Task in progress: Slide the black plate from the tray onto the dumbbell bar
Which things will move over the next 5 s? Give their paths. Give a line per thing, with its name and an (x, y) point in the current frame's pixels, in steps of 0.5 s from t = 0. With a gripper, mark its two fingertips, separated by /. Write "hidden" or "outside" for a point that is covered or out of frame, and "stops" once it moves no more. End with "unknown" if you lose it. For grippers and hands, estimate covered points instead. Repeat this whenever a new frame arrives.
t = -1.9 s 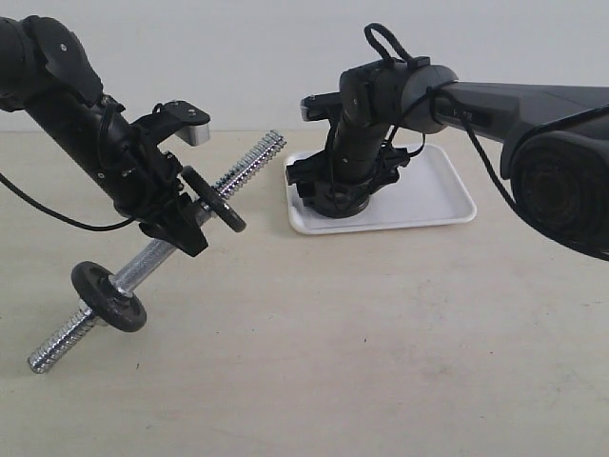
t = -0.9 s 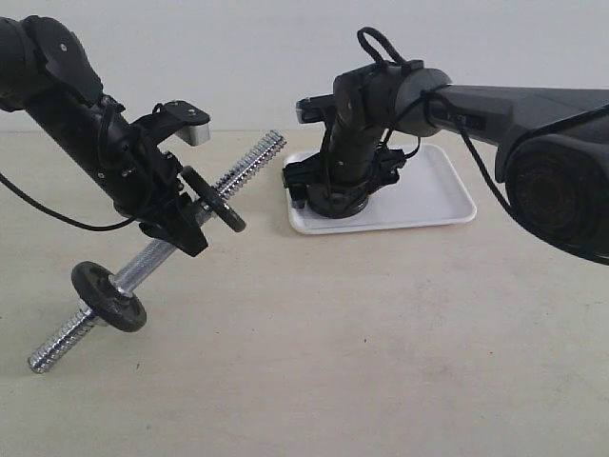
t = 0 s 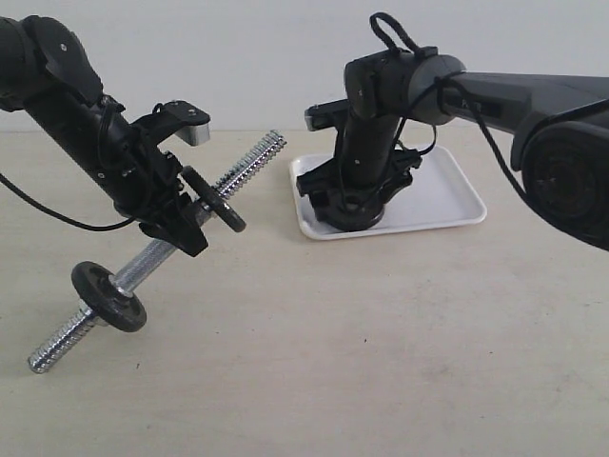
black weight plate: (354, 211) (372, 204) (374, 189) (380, 154) (355, 149) (327, 130) (304, 143) (326, 114) (352, 126) (342, 146) (337, 124)
chrome dumbbell bar with plates: (159, 249) (158, 250) (157, 255) (157, 262) (156, 267) (158, 259) stops
robot's left gripper: (194, 236)/(203, 246) (193, 236)/(202, 247) (191, 238)/(199, 249) (194, 254)/(201, 265) (193, 256)/(200, 269) (196, 240)/(203, 252) stops
robot's right gripper: (326, 214)/(382, 200) (338, 205)/(393, 202) (332, 196)/(384, 197) (346, 141)/(394, 154) (325, 133)/(367, 153) (306, 102)/(343, 133) (280, 132)/(323, 149) (298, 95)/(343, 118) (327, 110)/(369, 129) (317, 130)/(352, 151) (314, 106)/(347, 133)

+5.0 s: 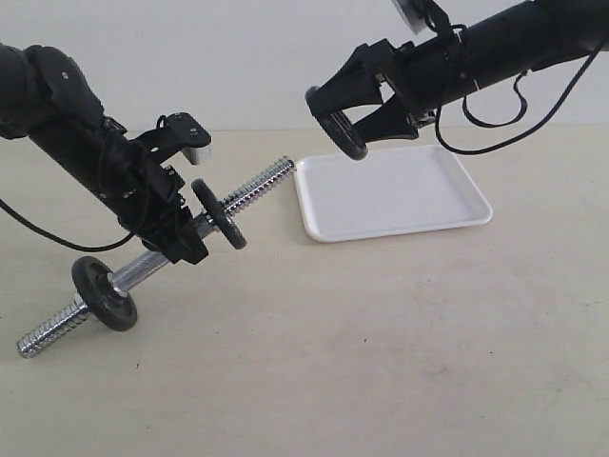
black weight plate: (337, 124) (337, 124) (338, 130) (320, 123) (307, 116) (288, 127) (276, 140) (267, 152) (262, 158) (258, 162) (257, 163)
chrome dumbbell bar with plates: (159, 255) (170, 252) (175, 223) (175, 223) (175, 223) (173, 224) (174, 225) (175, 226) (179, 226) (184, 226) (187, 225)
robot's left gripper: (196, 240)/(203, 252) (208, 238)/(214, 251) (207, 210)/(214, 224) (208, 210)/(214, 224) (207, 210)/(213, 224) (207, 211)/(213, 225) (208, 212)/(214, 226) (208, 214)/(214, 228) (210, 214)/(215, 228) (216, 211)/(222, 225) (225, 206)/(232, 219)
robot's right gripper: (314, 106)/(347, 133) (314, 106)/(347, 133) (314, 113)/(348, 140) (298, 102)/(332, 133) (272, 98)/(307, 130) (261, 108)/(298, 137) (248, 120)/(288, 145) (238, 138)/(280, 156) (236, 140)/(278, 157) (229, 152)/(272, 164) (228, 153)/(271, 163)

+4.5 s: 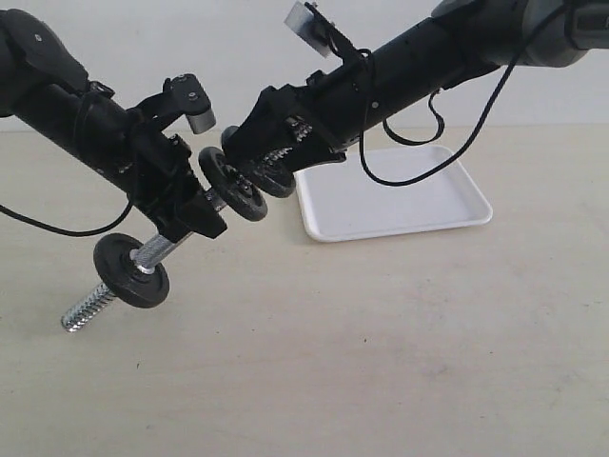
black weight plate: (258, 162) (257, 163) (256, 163) (256, 167) (255, 174) (255, 181) (253, 184) (245, 174) (246, 149) (248, 154) (251, 168)
chrome dumbbell bar with plates: (184, 226) (187, 225) (190, 224) (191, 225) (192, 228) (192, 231) (189, 232) (185, 228) (199, 214) (211, 216) (220, 223)
robot's left gripper: (216, 211)/(222, 225) (225, 206)/(232, 219) (225, 206)/(232, 219) (227, 208)/(234, 221) (230, 210)/(237, 222) (229, 212)/(236, 225) (225, 212)/(232, 225) (218, 205)/(228, 216) (229, 187)/(242, 193) (235, 183)/(250, 183) (242, 200)/(256, 196)
robot's right gripper: (229, 152)/(272, 164) (228, 153)/(271, 163) (228, 152)/(271, 164) (225, 154)/(275, 168) (233, 168)/(282, 174) (249, 127)/(296, 143) (270, 110)/(314, 130) (335, 66)/(375, 91) (338, 41)/(379, 66) stops

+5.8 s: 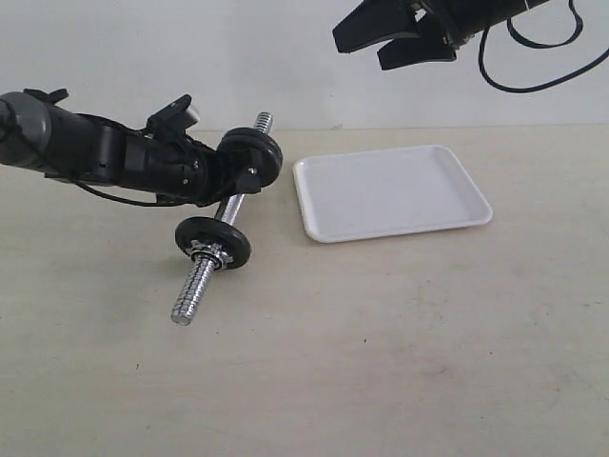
black weight plate: (252, 155) (261, 167) (262, 168) (275, 168) (280, 169) stops
chrome dumbbell bar with plates: (228, 207) (233, 210) (233, 211) (249, 214) (256, 215) stops
robot's left gripper: (246, 186)/(260, 181) (252, 194)/(266, 189) (252, 195)/(268, 188) (252, 146)/(283, 130) (259, 139)/(289, 122) (237, 74)/(270, 62) outside outside outside stops
robot's right gripper: (339, 41)/(379, 61) (339, 41)/(379, 61) (339, 41)/(379, 61) (339, 41)/(379, 61) (339, 42)/(379, 61) (340, 31)/(381, 54) outside outside stops

